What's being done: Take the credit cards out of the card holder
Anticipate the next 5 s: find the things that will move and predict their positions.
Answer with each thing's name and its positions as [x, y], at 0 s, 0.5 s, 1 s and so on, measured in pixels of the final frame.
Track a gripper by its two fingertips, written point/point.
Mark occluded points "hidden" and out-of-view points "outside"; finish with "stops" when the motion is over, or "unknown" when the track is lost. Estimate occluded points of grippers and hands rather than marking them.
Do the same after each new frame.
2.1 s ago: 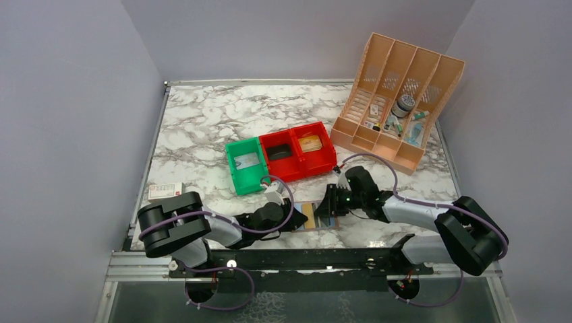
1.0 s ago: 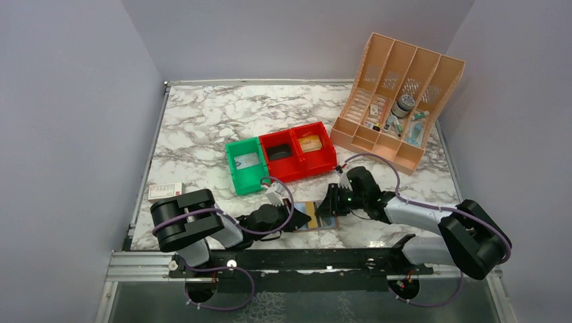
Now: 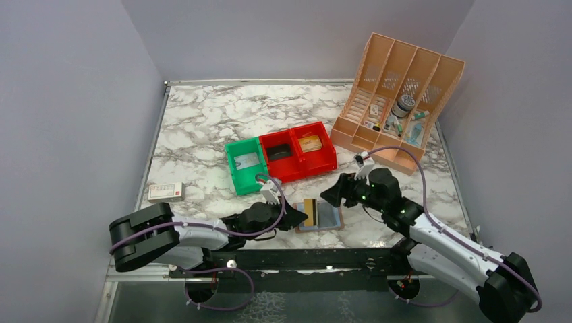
gold card with black stripe: [310, 212] [307, 206] [298, 199] [302, 196] [306, 196] [307, 197] [307, 197] [307, 197] [307, 199] [307, 197] [313, 167]
robot's left gripper: [307, 215]/[307, 215] [304, 209]/[304, 209] [294, 202]/[294, 202] [299, 199]/[299, 199] [301, 200]/[301, 200] [303, 201]/[303, 201] [303, 201]/[303, 201] [304, 201]/[304, 201] [303, 202]/[303, 202] [301, 201]/[303, 203] [285, 196]/[301, 198]
robot's right gripper: [321, 194]/[334, 191] [312, 195]/[322, 189] [316, 194]/[321, 189] [313, 200]/[316, 196] [313, 198]/[314, 195] [313, 196]/[313, 194] [313, 197]/[313, 195] [314, 199]/[314, 197] [315, 198]/[315, 197] [315, 195]/[315, 195] [321, 168]/[322, 167]

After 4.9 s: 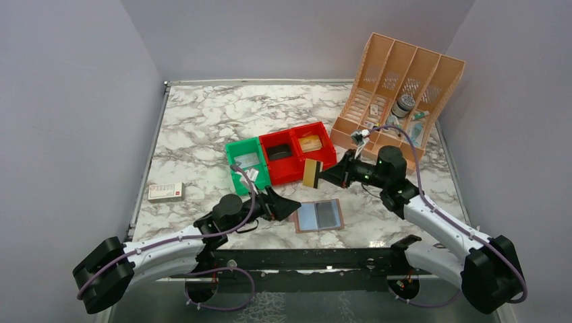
gold card with black stripe: [312, 173] [320, 140] [312, 139] [309, 141] [308, 143] [307, 145] hidden [310, 143] stops
robot's left gripper: [287, 200]/[300, 202] [274, 174]/[295, 172] [263, 182]/[286, 182] stops
robot's right gripper: [319, 174]/[319, 173] [324, 141]/[325, 141] [317, 139]/[318, 138] [316, 136]/[317, 135] [314, 133]/[315, 131] [312, 138]/[312, 137] [309, 146]/[310, 141] [309, 141]/[312, 138] [312, 139]/[314, 139] [313, 152]/[315, 152] [309, 149]/[311, 148]

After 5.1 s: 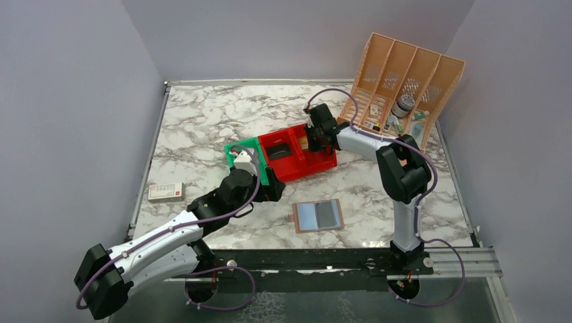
robot's left gripper: [260, 182]/[284, 184] [266, 184]/[288, 186] [289, 199]/[308, 204] [298, 206]/[313, 210] [299, 208]/[310, 212] [299, 212]/[305, 213] [300, 212]/[301, 212] [298, 211]/[298, 211] stops
robot's right gripper: [309, 149]/[311, 148] [317, 146]/[323, 145] [323, 193]/[332, 191] [326, 198]/[333, 196] [327, 202]/[334, 201] [329, 207]/[334, 206] [330, 208]/[332, 208] [326, 206]/[328, 206] [317, 206]/[319, 206] [314, 207]/[317, 207] [312, 206]/[314, 206]

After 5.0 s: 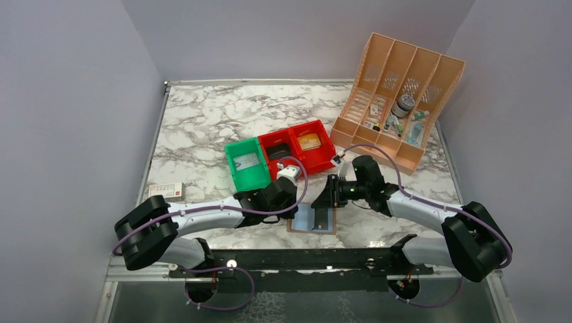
black credit card: [316, 216] [313, 216] [302, 217] stops
robot's left gripper: [296, 208]/[297, 208] [293, 204]/[297, 205] [284, 200]/[292, 202] [289, 208]/[299, 212] [292, 208]/[302, 212] [291, 207]/[300, 210] [274, 189]/[290, 193] [291, 204]/[302, 207] [295, 209]/[300, 211] stops

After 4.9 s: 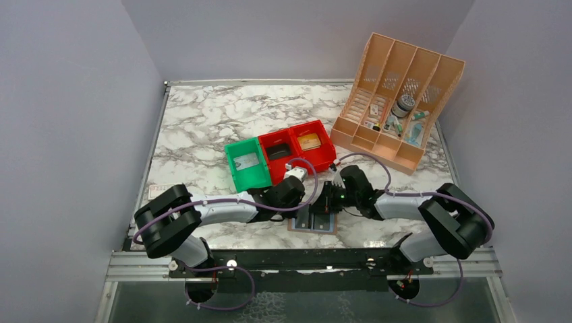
brown card holder with clear sleeves: [313, 218] [313, 217] [313, 212] [313, 211] [313, 211] [313, 211] [313, 211] [306, 211] stops
black credit card: [303, 217] [304, 216] [315, 211] [315, 210] [315, 210] [318, 208] [319, 206] [321, 193] [317, 176] [300, 158] [284, 147]
robot's left gripper: [297, 210]/[297, 210] [298, 208]/[298, 208] [295, 208]/[295, 208] [292, 201]/[302, 204] [307, 210]/[309, 211] [310, 209]/[310, 209] [309, 208]/[309, 208] [299, 207]/[303, 208] [286, 198]/[301, 202] [259, 192]/[283, 193] [245, 192]/[270, 190]
robot's right gripper: [310, 210]/[310, 210] [311, 209]/[312, 209] [320, 202]/[321, 202] [319, 203]/[320, 203] [317, 201]/[318, 202] [314, 207]/[316, 207] [317, 205]/[318, 204] [322, 191]/[323, 191] [319, 176]/[320, 175] [304, 160]/[304, 158] [290, 147]/[291, 145]

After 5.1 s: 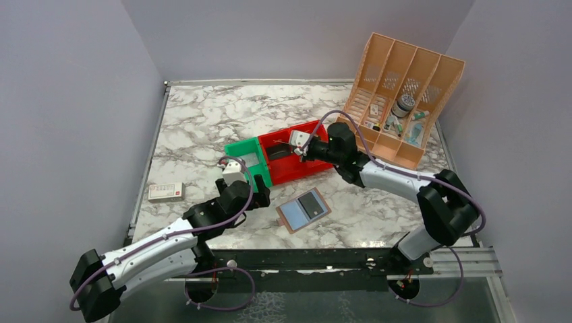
robot's left gripper: [243, 192]/[268, 190] [236, 192]/[261, 189] [234, 192]/[260, 190] [234, 192]/[260, 191] [234, 191]/[260, 189] [243, 190]/[268, 189] [278, 199]/[298, 200] [293, 202]/[310, 202] [298, 202]/[306, 201] stops
robot's right gripper: [288, 145]/[288, 143] [283, 151]/[283, 149] [277, 149]/[277, 147] [276, 153]/[275, 150] [278, 160]/[277, 145] [282, 148]/[290, 132] [307, 172]/[329, 166] [317, 195]/[326, 192] [315, 202]/[318, 201] [318, 207]/[322, 207] [314, 209]/[317, 208]

